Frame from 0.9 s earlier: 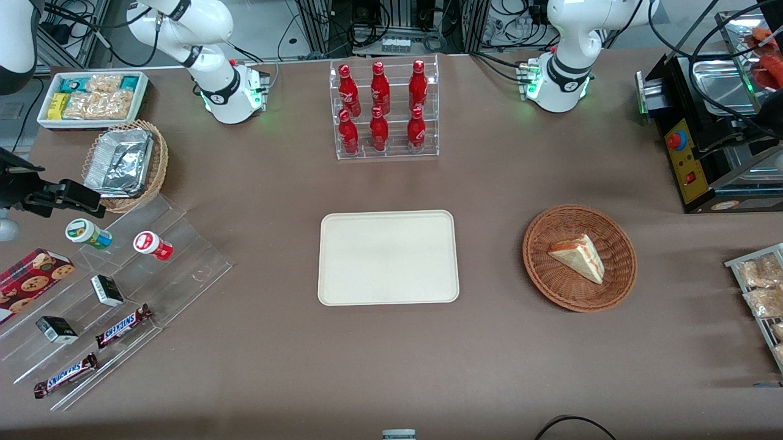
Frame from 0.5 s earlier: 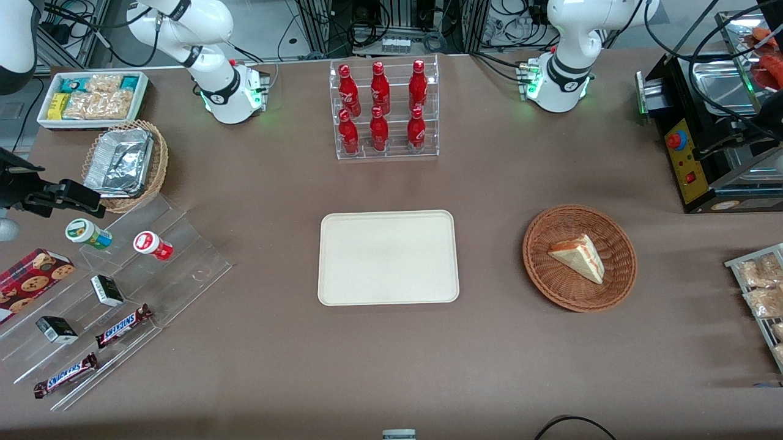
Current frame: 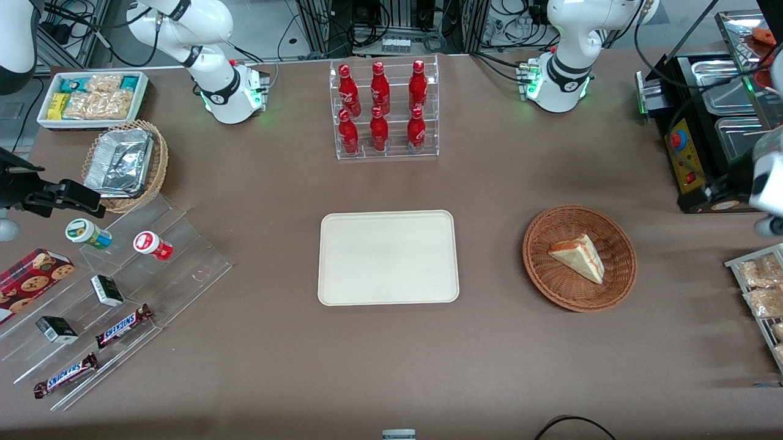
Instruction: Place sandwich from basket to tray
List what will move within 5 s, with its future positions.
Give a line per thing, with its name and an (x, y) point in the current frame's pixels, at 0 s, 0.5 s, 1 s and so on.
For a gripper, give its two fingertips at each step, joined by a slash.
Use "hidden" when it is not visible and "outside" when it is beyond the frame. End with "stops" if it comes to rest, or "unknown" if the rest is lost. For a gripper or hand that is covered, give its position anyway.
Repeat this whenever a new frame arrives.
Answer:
triangular sandwich: (580, 257) (580, 257) (580, 257) (580, 257) (580, 257) (580, 258) (558, 254) (521, 244) (463, 244) (403, 254) (385, 248)
gripper: (682, 206)/(726, 189) (620, 258)/(646, 229) (598, 266)/(617, 237) (590, 261)/(606, 234) (581, 261)/(597, 235) (572, 262)/(582, 244) (575, 249)/(580, 241) (535, 222)/(540, 218) (449, 220)/(455, 219) (399, 233)/(405, 232) (383, 229)/(389, 229)

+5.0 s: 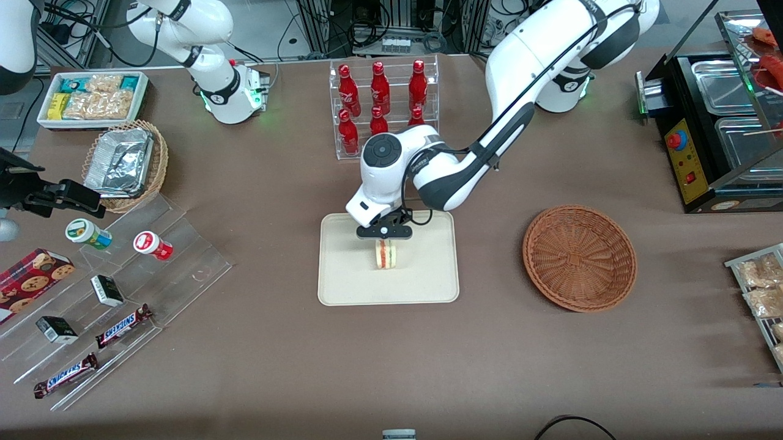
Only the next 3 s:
gripper: (383, 229)/(389, 229) (385, 236)/(392, 235) (377, 235)/(408, 233) (444, 208)/(485, 190) (567, 183)/(614, 164) (621, 183)/(670, 167) (684, 169)/(737, 160)

